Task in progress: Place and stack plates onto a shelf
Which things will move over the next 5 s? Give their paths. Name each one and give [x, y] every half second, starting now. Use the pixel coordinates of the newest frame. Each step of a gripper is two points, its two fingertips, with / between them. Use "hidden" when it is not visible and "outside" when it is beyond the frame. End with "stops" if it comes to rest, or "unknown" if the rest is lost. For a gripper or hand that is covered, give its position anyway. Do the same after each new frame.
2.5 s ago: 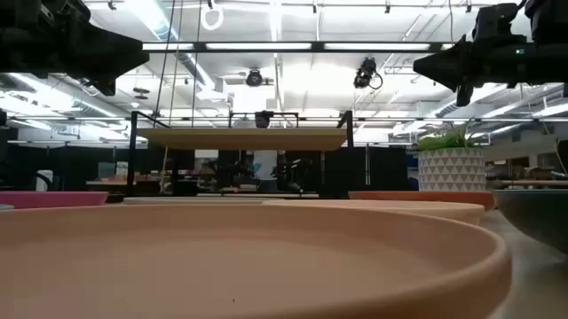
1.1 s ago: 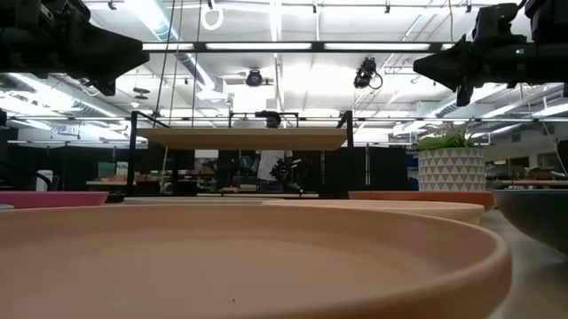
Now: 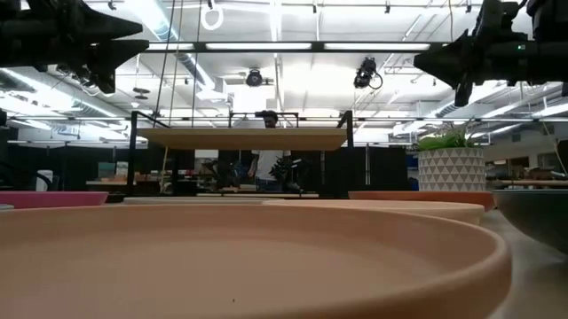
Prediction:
orange-red plate: [421, 201] [421, 201] [421, 201] [421, 201] [421, 201] [421, 201] [408, 127] [377, 59] [295, 96] [296, 120] [295, 119]
robot's left gripper: [148, 42]/[142, 28] [143, 5]/outside [156, 24]/[147, 12] outside [160, 17]/[153, 9] [160, 18]/[153, 10] [160, 18]/[153, 10] [161, 20]/[155, 11] [152, 35]/[150, 28] [155, 38]/[153, 31] [153, 38]/[148, 30]
robot's right gripper: [413, 58]/[412, 62] [427, 133]/[427, 133] [428, 148]/[428, 149] [454, 162]/[451, 162] [468, 187]/[453, 181] [473, 218]/[462, 210] [470, 151]/[469, 151] [393, 55]/[392, 54] [310, 98]/[310, 98] [317, 124]/[316, 123] [320, 89]/[316, 81]

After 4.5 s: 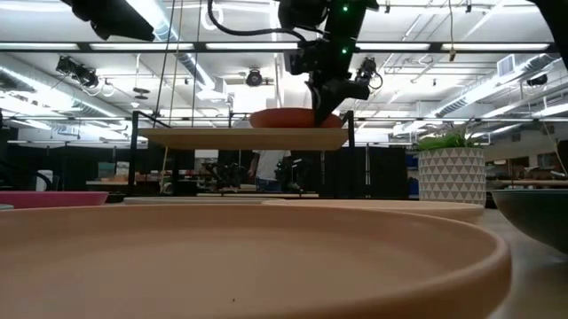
beige plate: [203, 206] [203, 206] [203, 206] [203, 206] [203, 206] [205, 171] [208, 129] [210, 86] [204, 110] [202, 122] [201, 126]
robot's left gripper: [155, 38]/[153, 31] [153, 38]/[148, 30] [158, 83]/[140, 76] [161, 166]/[134, 167] [148, 219]/[129, 223] [149, 157]/[148, 157] [191, 42]/[191, 42] [203, 79]/[203, 79] [204, 109]/[203, 108] [199, 117]/[197, 116] [178, 86]/[173, 79]
robot's right gripper: [317, 124]/[316, 123] [320, 89]/[316, 81] [355, 56]/[355, 54] [373, 85]/[374, 81] [373, 74]/[373, 72] [374, 76]/[374, 73] [395, 81]/[397, 77] [396, 91]/[399, 87] [393, 90]/[396, 86] stops

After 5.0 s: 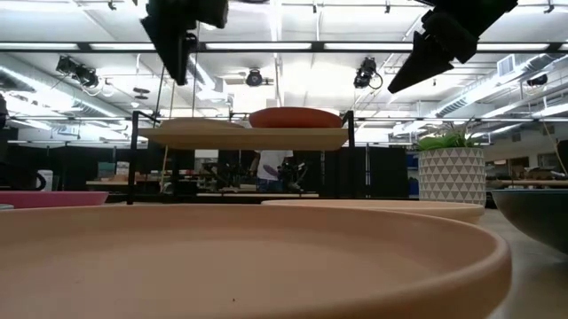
magenta plate: [37, 202] [37, 202] [37, 202] [60, 202] [154, 82] [283, 18] [288, 81] [296, 116] stops
robot's left gripper: [178, 86]/[173, 79] [77, 154]/[73, 146] [45, 202]/[44, 203] [35, 218]/[32, 220] [135, 25]/[134, 23] [248, 10]/[247, 10] [266, 84]/[266, 84] [274, 106]/[269, 109] [279, 57]/[271, 47] [103, 124]/[53, 103] [23, 208]/outside
robot's right gripper: [390, 91]/[393, 87] [383, 86]/[385, 83] [374, 76]/[375, 74] [371, 73]/[372, 72] [372, 73]/[372, 72] [408, 71]/[405, 75] [410, 62]/[407, 65] [411, 71]/[410, 74] [418, 77]/[415, 83] [426, 78]/[422, 83] [401, 71]/[398, 74]

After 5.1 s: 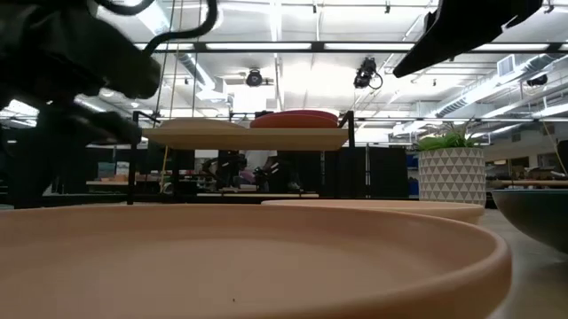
pale grey-green plate: [4, 208] [49, 131] [94, 54] [201, 80] [209, 114] [204, 122] stops
peach plate: [226, 268] [253, 271] [280, 274] [280, 274] [280, 274] [280, 274] [280, 274] [280, 274] [280, 274] [246, 270] [161, 260]
robot's left gripper: [10, 219]/outside outside [158, 66]/[157, 66] [193, 78]/[193, 78] [192, 114]/[192, 114] [187, 114]/[193, 112] [231, 81]/[232, 76] [256, 43]/[248, 32] [231, 124]/[223, 108] [195, 186]/[187, 171] [177, 226]/[170, 225]
robot's right gripper: [398, 74]/[395, 76] [390, 78]/[388, 79] [383, 75]/[382, 77] [375, 76]/[375, 79] [372, 75]/[372, 76] [370, 73]/[369, 75] [370, 79]/[370, 80] [406, 89]/[400, 91] [401, 142]/[397, 145] [401, 137]/[397, 137] [399, 136]/[395, 136]

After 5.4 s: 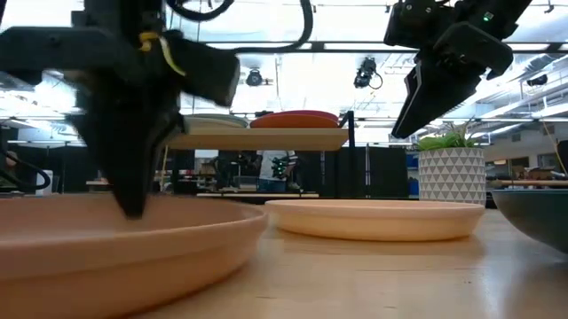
peach plate: [93, 252] [166, 160] [223, 88] [218, 97] [213, 107] [208, 114] [202, 118] stops
robot's left gripper: [136, 210]/[135, 210] [195, 62]/[195, 62] [207, 83]/[207, 83] [202, 92]/[203, 92] [194, 106]/[194, 105] [185, 115]/[186, 115] [193, 104]/[200, 102] [237, 49]/[240, 43] [238, 79]/[233, 71] [224, 116]/[210, 107] [223, 160]/[204, 157]
robot's right gripper: [399, 136]/[395, 136] [395, 131]/[392, 133] [382, 117]/[379, 121] [379, 117]/[376, 121] [378, 117]/[376, 121] [375, 114]/[373, 118] [375, 114]/[373, 118] [375, 114]/[372, 118] [402, 143]/[398, 144] [412, 177]/[407, 175] [489, 183]/[479, 183]

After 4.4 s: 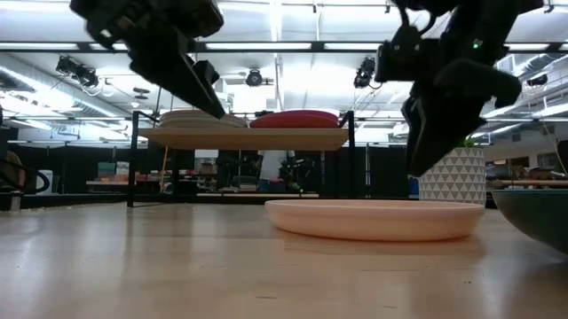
blue plate: hidden hidden hidden hidden hidden hidden [538, 202] [519, 204] [505, 192] [465, 120] [416, 84]
robot's left gripper: [221, 115]/[209, 106] [228, 157]/[211, 153] [219, 160]/[200, 158] [217, 162]/[195, 163] [213, 166]/[191, 168] [200, 177]/[180, 178] [208, 173]/[190, 172] [212, 168]/[191, 168] [252, 142]/[237, 144] [270, 130]/[260, 126] [226, 160]/[207, 151]
robot's right gripper: [412, 175]/[406, 173] [460, 181]/[454, 180] [559, 182]/[552, 182] outside outside outside outside [547, 212]/[546, 211] [559, 200]/[558, 199] [495, 103]/[493, 103] [454, 63]/[453, 63]

